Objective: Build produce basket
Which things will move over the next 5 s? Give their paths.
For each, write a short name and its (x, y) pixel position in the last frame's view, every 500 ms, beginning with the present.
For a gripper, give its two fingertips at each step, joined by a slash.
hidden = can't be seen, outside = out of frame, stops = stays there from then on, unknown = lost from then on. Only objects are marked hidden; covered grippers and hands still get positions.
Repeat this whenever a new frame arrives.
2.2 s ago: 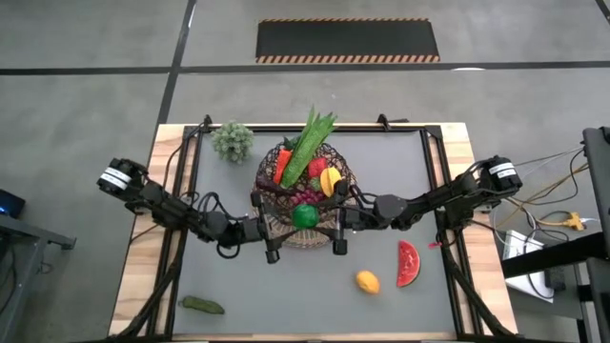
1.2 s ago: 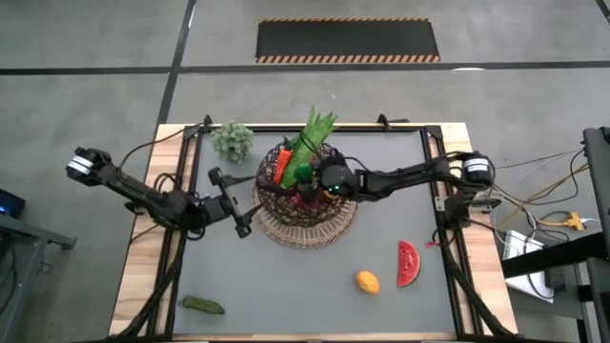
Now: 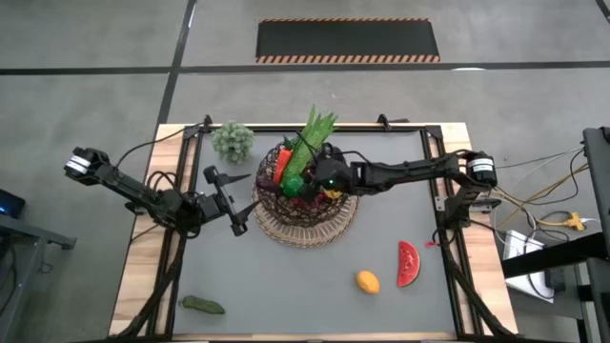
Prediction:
robot's left gripper: (251, 176)/(262, 198) (251, 176)/(262, 198) (251, 176)/(262, 198) (251, 176)/(262, 198) (251, 176)/(262, 198) (260, 181)/(269, 201) (293, 192)/(294, 200) (297, 187)/(297, 188) (300, 181)/(300, 181) (315, 193)/(315, 194) (320, 229)/(320, 230)
robot's right gripper: (300, 172)/(306, 166) (298, 179)/(298, 179) (303, 175)/(303, 175) (296, 179)/(296, 179) (295, 180)/(295, 180) (304, 181)/(304, 181) (333, 202)/(333, 202) (343, 206)/(343, 206) (343, 207)/(343, 207) (345, 221)/(345, 221) (352, 234)/(352, 234)

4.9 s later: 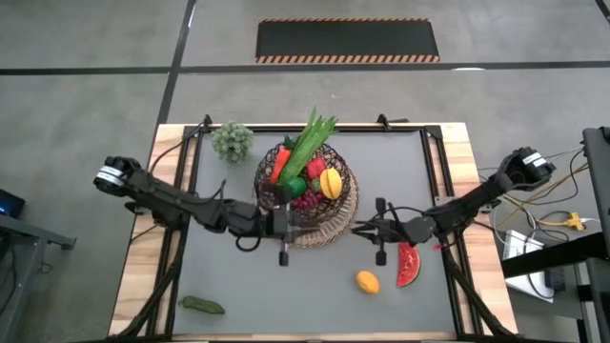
dark green cucumber: (202, 305) (202, 305) (202, 305) hidden hidden hidden hidden (244, 266) (264, 234) (271, 220) (277, 207)
robot's left gripper: (320, 226)/(320, 227) (316, 252)/(315, 253) (283, 294)/(283, 295) (215, 313)/(215, 313) (198, 302)/(198, 306) (208, 293)/(205, 310) (211, 300)/(211, 303) (256, 263)/(257, 266) (279, 222)/(281, 225) (297, 183)/(299, 186) (291, 179)/(293, 181)
robot's right gripper: (350, 231)/(350, 231) (358, 245)/(358, 245) stops

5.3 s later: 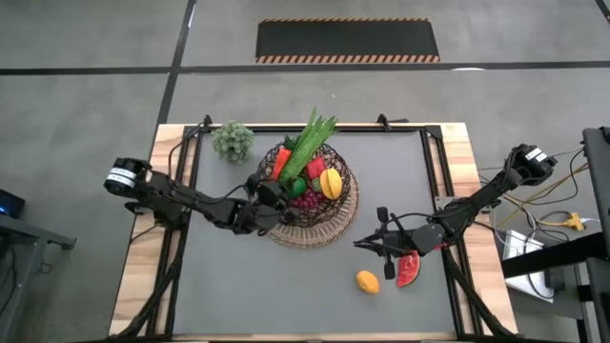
yellow lemon: (367, 282) (367, 282) (367, 282) (367, 282) (367, 282) (367, 282) (367, 282) (368, 279) (360, 275) (339, 257) (309, 202)
robot's left gripper: (289, 182)/(291, 184) (286, 181)/(294, 188) (276, 174)/(284, 183) (292, 241)/(290, 253) (291, 237)/(289, 251) (288, 234)/(286, 247) (287, 232)/(286, 246) (287, 232)/(286, 246) (287, 231)/(286, 245) (274, 221)/(273, 235) (269, 212)/(270, 225)
robot's right gripper: (354, 245)/(354, 245) (354, 245)/(354, 245) (354, 245)/(354, 245) (350, 251)/(350, 251) (357, 264)/(357, 264) (364, 269)/(366, 259) (367, 292)/(369, 273) (367, 290)/(370, 273) (368, 287)/(369, 276) (338, 272)/(338, 260) (309, 209)/(313, 198)

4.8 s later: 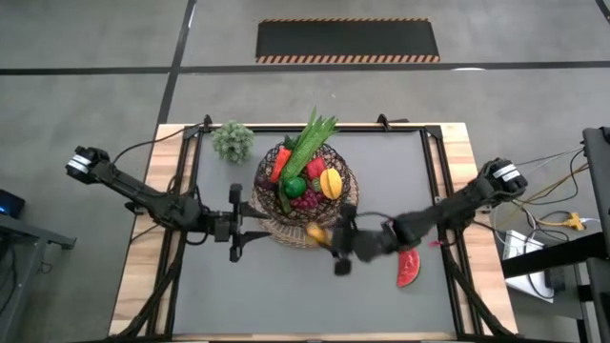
yellow lemon: (317, 232) (309, 184) (308, 171) stops
watermelon slice: (408, 264) (408, 264) (408, 264) (408, 264) (408, 264) (408, 264) (408, 264) (408, 264) (405, 266) (402, 267) (383, 255)
robot's left gripper: (271, 219)/(271, 233) (266, 208)/(267, 221) stops
robot's right gripper: (317, 241)/(318, 229) (307, 185)/(311, 176) (307, 173)/(311, 164) (304, 174)/(311, 163) (307, 175)/(316, 160) (326, 214)/(335, 202) (377, 246)/(396, 237) (404, 270)/(424, 262) (408, 267)/(426, 259) (402, 270)/(411, 266) (388, 261)/(393, 255)

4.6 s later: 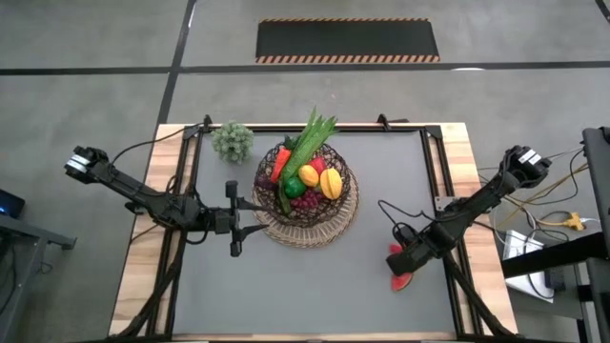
watermelon slice: (401, 268) (378, 252) (355, 237) (332, 221) (317, 187) (303, 197) (301, 201) (299, 205) (299, 206) (300, 204) (300, 201)
robot's right gripper: (402, 269)/(409, 265) (380, 256)/(383, 250) (355, 275)/(351, 264) (334, 223)/(336, 212) (321, 186)/(329, 180) (306, 200)/(314, 191) (304, 205)/(316, 190) (304, 208)/(316, 191) (304, 211)/(313, 195) (303, 206)/(318, 185) (310, 196)/(324, 174)

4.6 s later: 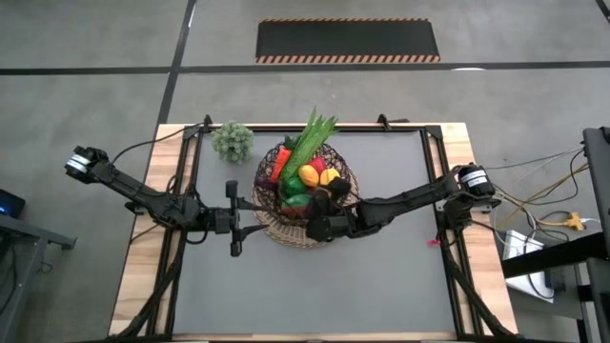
robot's left gripper: (268, 210)/(269, 224) (272, 213)/(273, 226) (289, 226)/(289, 226) (298, 203)/(298, 203) (281, 228)/(281, 228) (243, 251)/(243, 251) (238, 223)/(238, 223) (236, 218)/(236, 218) stops
robot's right gripper: (306, 209)/(318, 186) (308, 196)/(323, 174) (305, 194)/(321, 173) (304, 205)/(320, 182) (320, 220)/(330, 195) (331, 298)/(317, 274) (341, 240)/(334, 213) (370, 217)/(368, 190) (387, 214)/(387, 185) (391, 204)/(393, 176) (383, 202)/(387, 177)

